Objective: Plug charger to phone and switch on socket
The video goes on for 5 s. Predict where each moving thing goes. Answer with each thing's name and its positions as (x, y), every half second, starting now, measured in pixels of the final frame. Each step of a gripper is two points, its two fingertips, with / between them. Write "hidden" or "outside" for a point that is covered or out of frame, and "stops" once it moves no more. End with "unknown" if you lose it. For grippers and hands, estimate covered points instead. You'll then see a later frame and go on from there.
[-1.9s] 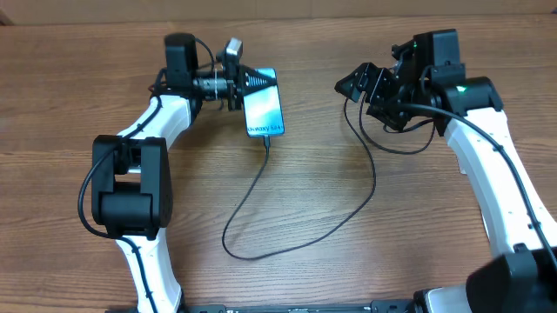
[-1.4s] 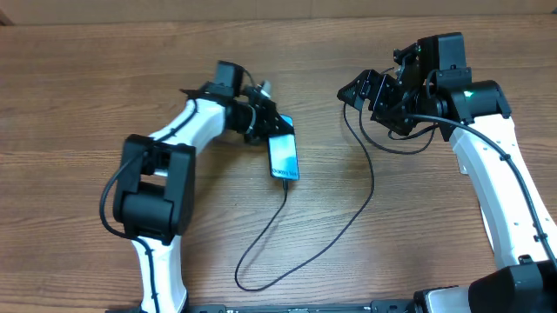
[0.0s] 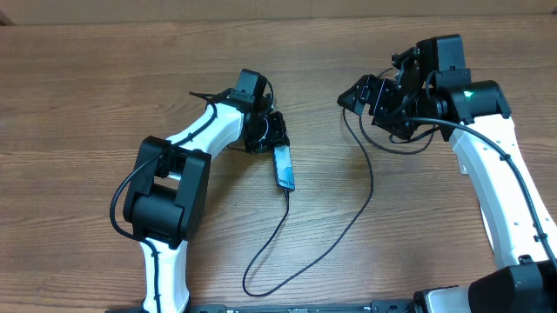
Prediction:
blue-screen smartphone: (282, 159) (283, 159) (286, 159) (292, 159) stops
robot's left gripper: (283, 144)/(288, 142) (281, 144)/(290, 140) (279, 144)/(293, 139) (278, 145)/(294, 138) (270, 147)/(302, 136) (224, 131)/(266, 128) (175, 110)/(231, 109) stops
robot's right gripper: (342, 102)/(373, 119) (342, 102)/(373, 119) (342, 102)/(373, 119) (342, 102)/(373, 119) (342, 103)/(373, 121) (344, 103)/(377, 121) (345, 104)/(379, 123) (346, 106)/(381, 124) (349, 104)/(384, 122) (376, 102)/(414, 122) (466, 89)/(492, 120)

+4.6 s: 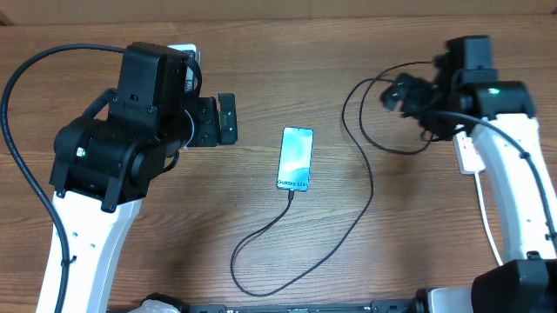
robot's right gripper: (388, 97)/(424, 118) (484, 93)/(510, 125) (504, 100)/(534, 130) (481, 110)/(507, 139) (452, 105)/(478, 129) (456, 104)/(485, 127) (451, 104)/(479, 125) stops

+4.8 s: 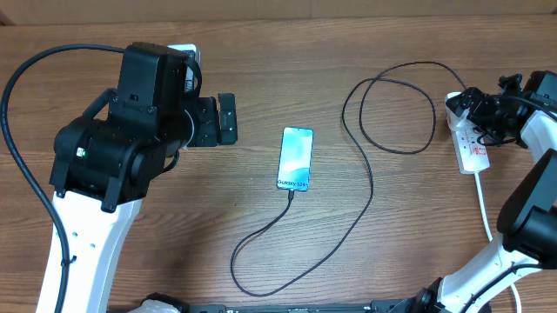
robot's right gripper: (449, 102)/(475, 123) (451, 107)/(480, 128) (451, 108)/(479, 128) (449, 107)/(476, 127) (448, 107)/(476, 127) (446, 107)/(473, 127) (447, 106)/(472, 128) (448, 112)/(475, 137) (470, 103)/(501, 132) (491, 104)/(527, 136) (498, 108)/(536, 142)

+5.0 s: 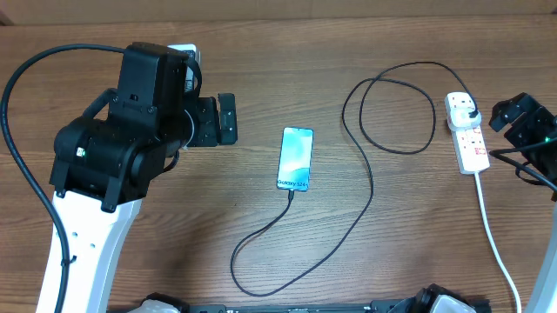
robot's left gripper: (176, 113)/(232, 111) (176, 113)/(232, 111) (176, 113)/(232, 111) (176, 113)/(232, 111) (169, 135)/(223, 134) (148, 133)/(200, 132) (137, 153)/(189, 156) (151, 174)/(198, 176) (153, 183)/(198, 183) stops

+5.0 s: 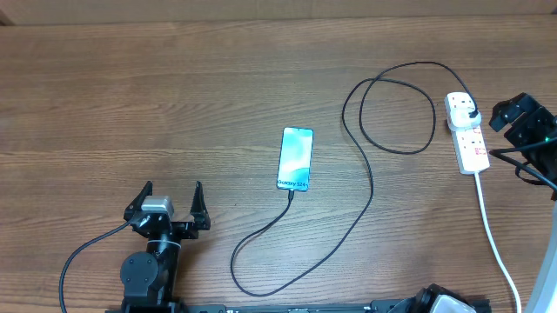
robot's right gripper: (498, 109)/(536, 143) (498, 109)/(536, 143) (499, 109)/(536, 143) (498, 109)/(536, 143) (499, 109)/(536, 143) (498, 109)/(536, 143) (498, 109)/(536, 143) (498, 109)/(536, 143) (493, 105)/(530, 137) (448, 114)/(484, 135) (409, 114)/(449, 120)

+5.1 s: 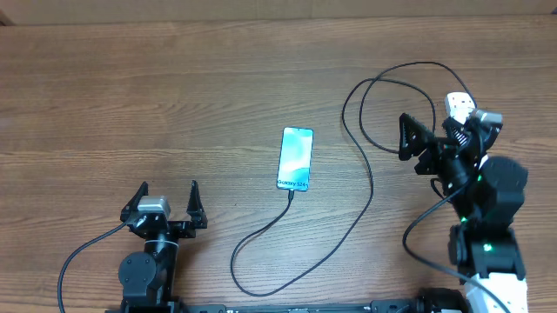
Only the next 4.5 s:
robot's right gripper: (405, 117)/(445, 120) (396, 138)/(438, 136) (394, 162)/(434, 159) (394, 169)/(434, 166) (390, 174)/(429, 173) stops

